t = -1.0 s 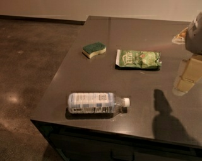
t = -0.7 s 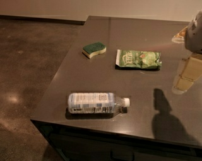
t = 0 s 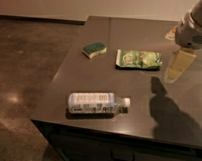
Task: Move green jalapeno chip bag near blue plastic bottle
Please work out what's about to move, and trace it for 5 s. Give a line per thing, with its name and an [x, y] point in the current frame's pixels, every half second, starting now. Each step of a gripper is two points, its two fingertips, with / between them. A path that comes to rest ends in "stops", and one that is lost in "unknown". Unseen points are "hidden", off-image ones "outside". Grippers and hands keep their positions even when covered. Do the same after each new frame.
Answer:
green jalapeno chip bag: [139, 59] [139, 59] [139, 59] [139, 59] [139, 59] [139, 59] [140, 59] [145, 59] [148, 61] [145, 69] [138, 80]
robot gripper: [168, 81]/[166, 37] [162, 77]/[161, 38] [156, 74]/[155, 39] [152, 71]/[151, 40] [150, 71]/[149, 44] [150, 69]/[149, 49] [151, 64]/[150, 56] [156, 62]/[155, 56] [159, 62]/[158, 56] [157, 70]/[156, 64] [151, 81]/[150, 74]

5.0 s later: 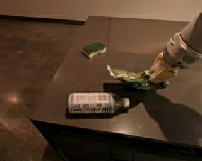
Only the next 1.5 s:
green jalapeno chip bag: [138, 80] [132, 85] [129, 87] [126, 91]
robot gripper: [151, 81]/[150, 74] [145, 87]/[144, 79] [142, 89]/[141, 81] [148, 102]/[141, 68]

